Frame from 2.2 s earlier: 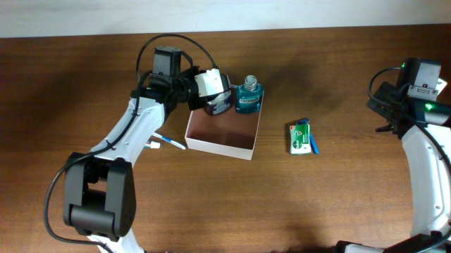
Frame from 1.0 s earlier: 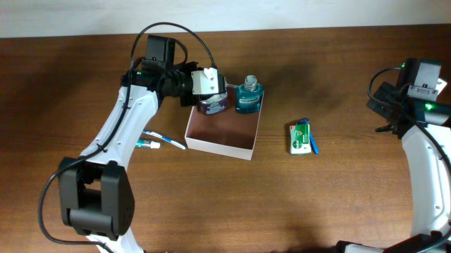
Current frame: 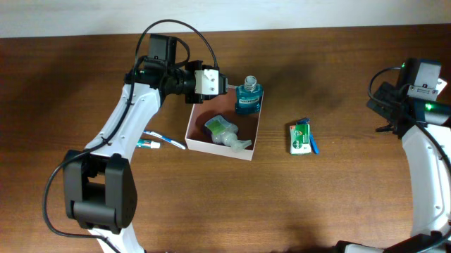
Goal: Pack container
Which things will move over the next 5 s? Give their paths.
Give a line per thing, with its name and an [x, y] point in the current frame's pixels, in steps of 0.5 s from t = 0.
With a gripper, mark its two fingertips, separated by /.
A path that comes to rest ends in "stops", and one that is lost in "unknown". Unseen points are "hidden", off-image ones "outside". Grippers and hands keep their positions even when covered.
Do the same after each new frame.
robot's left gripper: [225, 77]/[225, 91] [215, 59]/[225, 84] [224, 108]/[249, 133] [212, 118]/[242, 137] [231, 128]/[255, 154] [220, 133]/[242, 160] [221, 125]/[241, 150] [225, 130]/[244, 155] [227, 134]/[242, 157] [230, 138]/[239, 152] [229, 138]/[239, 153]

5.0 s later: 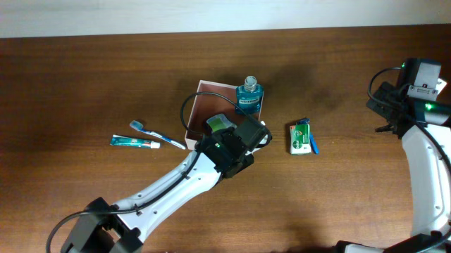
clear pump bottle with green label: [227, 131] [226, 130] [227, 129] [225, 124] [223, 120] [223, 123] stops
teal toothpaste tube: [135, 142] [135, 142] [135, 142] [135, 142] [135, 142] [135, 142] [135, 142] [135, 142] [135, 143] [140, 126] [163, 94]
robot's left gripper: [229, 138]/[239, 153] [227, 137]/[238, 156] [225, 137]/[233, 151] [227, 129]/[234, 140] [226, 121]/[237, 134] [163, 100]/[199, 108] [138, 116]/[162, 109] [133, 152]/[148, 134] [145, 154]/[155, 141] [142, 156]/[146, 150] [176, 106]/[181, 105]

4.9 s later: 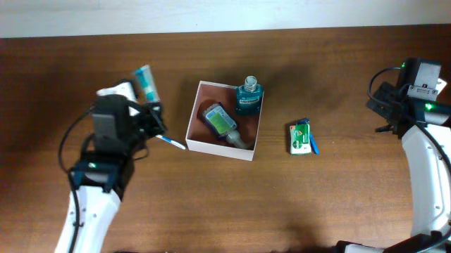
teal toothpaste tube: [151, 91] [211, 105] [237, 117] [237, 117] [239, 117] stops
robot's left gripper: [157, 107]/[162, 105] [212, 112]/[221, 114] [195, 108]/[217, 113] [172, 115]/[174, 114] [189, 125]/[190, 125] [180, 126]/[180, 126] [153, 126]/[161, 122] [147, 134]/[162, 123] [152, 142]/[164, 133] [155, 126]/[156, 125] [143, 116]/[158, 109]

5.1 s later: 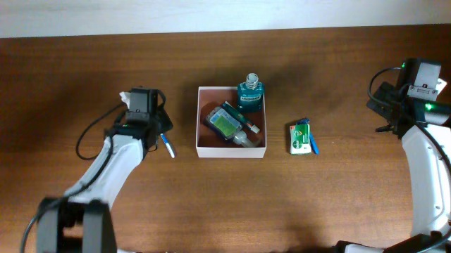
blue and white toothbrush: [160, 131] [160, 131] [161, 130] [192, 96] [214, 106] [210, 111] [206, 115] [202, 120] stops
robot's left gripper: [146, 124]/[162, 116] [154, 131]/[164, 126] [159, 131]/[161, 130] [190, 96]/[191, 95] [211, 105]/[215, 105] [161, 100]/[196, 94] [92, 121]/[125, 103] stops
robot's right gripper: [383, 100]/[418, 122] [383, 100]/[418, 122] [383, 100]/[418, 122] [383, 100]/[418, 122] [383, 100]/[418, 122] [383, 100]/[418, 122] [383, 100]/[418, 122] [340, 114]/[371, 134] [283, 134]/[317, 134] [286, 136]/[318, 134] [286, 134]/[312, 133]

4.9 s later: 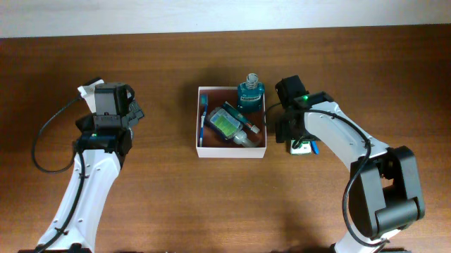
green and white soap packet: [300, 139] [300, 139] [303, 139] [305, 139] [306, 140] [307, 140] [300, 137] [261, 122] [238, 115] [244, 124] [250, 128]
robot's right gripper: [286, 135]/[313, 134] [291, 137]/[314, 137] [297, 137]/[318, 138] [297, 139]/[315, 140] [297, 140]/[315, 141] [298, 140]/[314, 141] [303, 140]/[312, 140] [259, 109]/[270, 107] [229, 116]/[239, 114] [225, 125]/[249, 119] [264, 120]/[293, 116]

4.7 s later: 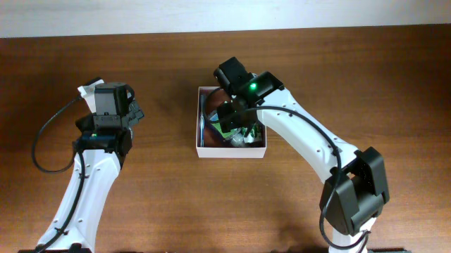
blue disposable razor: hidden [316, 138] [316, 138] [316, 138] [316, 138] [317, 138] [280, 114] [220, 100] [222, 107] stops
robot's right gripper: [228, 123]/[255, 117] [284, 116]/[315, 115] [306, 135]/[336, 139] [310, 138]/[317, 139] [313, 138]/[316, 138] [316, 139]/[316, 139] [276, 111]/[276, 111] [223, 103]/[223, 102] [213, 114]/[242, 105] [314, 118]/[361, 111] [378, 173]/[432, 166]

